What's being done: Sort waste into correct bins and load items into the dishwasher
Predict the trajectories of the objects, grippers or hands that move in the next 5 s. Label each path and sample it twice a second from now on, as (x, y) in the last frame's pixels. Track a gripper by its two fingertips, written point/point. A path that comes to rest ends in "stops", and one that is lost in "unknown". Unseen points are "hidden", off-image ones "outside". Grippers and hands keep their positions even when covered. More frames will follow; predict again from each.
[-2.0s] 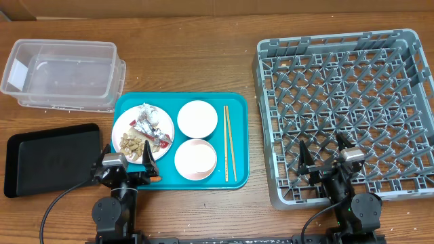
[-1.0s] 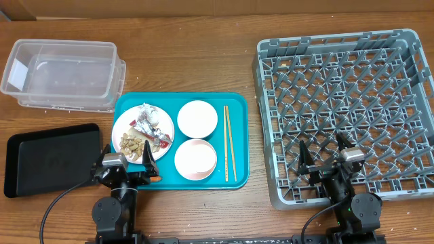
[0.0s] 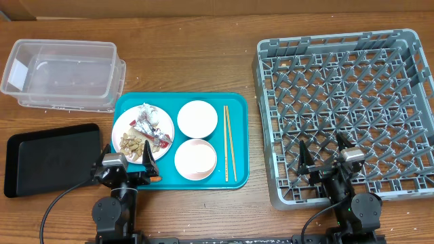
robot's left gripper: (110, 145)/(146, 142) (110, 145)/(146, 142) (110, 145)/(146, 142) (110, 146)/(146, 142) (113, 148)/(147, 143) (108, 154)/(144, 148) (101, 146)/(139, 136) (114, 141)/(149, 129) (129, 137)/(155, 123) (142, 133)/(158, 125) (149, 133)/(149, 133)
robot's right gripper: (302, 141)/(336, 135) (302, 141)/(336, 135) (301, 141)/(336, 135) (302, 141)/(336, 135) (301, 143)/(333, 139) (310, 139)/(344, 136) (310, 129)/(347, 132) (312, 127)/(350, 132) (311, 130)/(348, 136) stops

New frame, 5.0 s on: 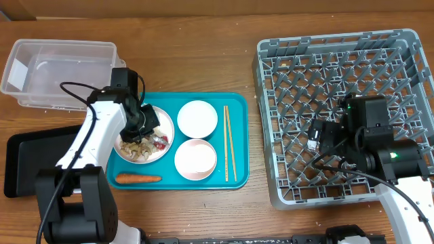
red and silver wrapper: (151, 136) (142, 114) (85, 67) (87, 86) stops
crumpled white tissue: hidden (149, 115) (149, 115) (149, 115) (149, 115) (149, 115) (148, 114) (135, 97) (105, 73) (86, 89) (81, 96)
robot's left gripper: (149, 133)/(149, 132) (136, 105)/(136, 105) (72, 57)/(72, 57) (72, 80)/(87, 70) (119, 98)/(137, 90) (135, 114)/(153, 109) (149, 121)/(149, 121) (139, 106)/(139, 106) (84, 70)/(84, 69) (71, 78)/(86, 68) (118, 100)/(134, 93)

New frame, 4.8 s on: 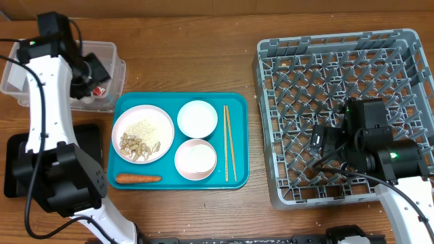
white cup: (199, 158) (199, 158) (199, 158) (199, 159) (199, 159) (217, 132) (243, 100) (268, 108) (276, 113) (274, 113) (337, 113)
robot's left gripper: (95, 91)/(110, 81) (147, 121)/(165, 118) (170, 138)/(191, 139) (181, 157)/(198, 157) (186, 163)/(186, 163) (201, 114)/(201, 114) (233, 103)/(234, 103) (260, 112)/(260, 112) (266, 113)/(266, 113) (262, 113)/(269, 110) (192, 112)/(208, 106)
robot's right gripper: (313, 138)/(351, 144) (314, 142)/(352, 148) (315, 143)/(352, 148) (315, 143)/(353, 149) (315, 143)/(353, 149) (318, 115)/(353, 125) (283, 121)/(290, 109) (278, 124)/(283, 109) (279, 123)/(281, 112) (279, 123)/(281, 113) (305, 113)/(320, 116)

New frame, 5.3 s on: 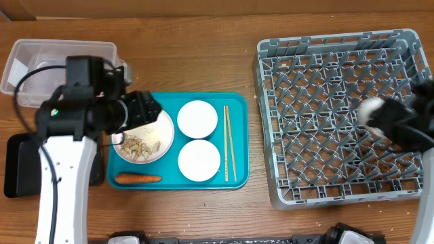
white cup: (374, 114) (408, 153) (397, 155) (394, 153) (391, 151) stops
robot's left gripper: (140, 115)/(160, 108) (131, 118)/(152, 110) (130, 118)/(152, 110) (130, 118)/(152, 111) (125, 124)/(149, 116) (113, 134)/(139, 123) stops
robot's right gripper: (371, 117)/(391, 130) (406, 145)/(422, 164) (396, 146)/(411, 165) (390, 140)/(414, 170) (347, 103)/(371, 120) (233, 112)/(258, 105) (207, 121)/(223, 119) (213, 120)/(214, 120) (274, 62)/(274, 62) (423, 57)/(423, 57) outside

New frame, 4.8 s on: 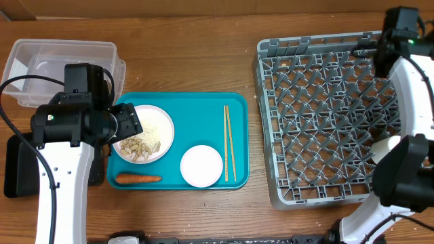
white bowl: hidden (403, 65) (385, 69) hidden hidden (363, 77) (363, 77) (363, 77) hidden (363, 77) (363, 77)
pink bowl: (201, 166) (201, 166) (201, 166) (201, 166) (201, 166) (201, 166) (202, 165) (240, 137) (333, 72) (371, 60) (360, 72)
robot's right gripper: outside (415, 81)/(415, 81) (385, 87)/(390, 88) (356, 86)/(383, 93) (269, 101)/(296, 99) (220, 154)/(240, 146) (215, 162)/(226, 158) (226, 152)/(227, 152) (337, 71)/(337, 71) (392, 76)/(392, 76) (370, 82)/(370, 82)

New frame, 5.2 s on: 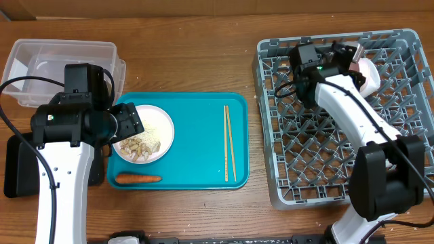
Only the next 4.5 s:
pink bowl: (352, 73) (338, 76) (319, 87) hidden hidden (313, 98) stops
robot's right gripper: (364, 83)/(364, 83) (353, 88)/(353, 88) (311, 106)/(342, 108) (286, 90)/(323, 95) (243, 119)/(273, 115) (214, 146)/(239, 140) (212, 156)/(231, 154) (219, 157)/(228, 157) (225, 155)/(226, 155) (227, 156)/(227, 156)

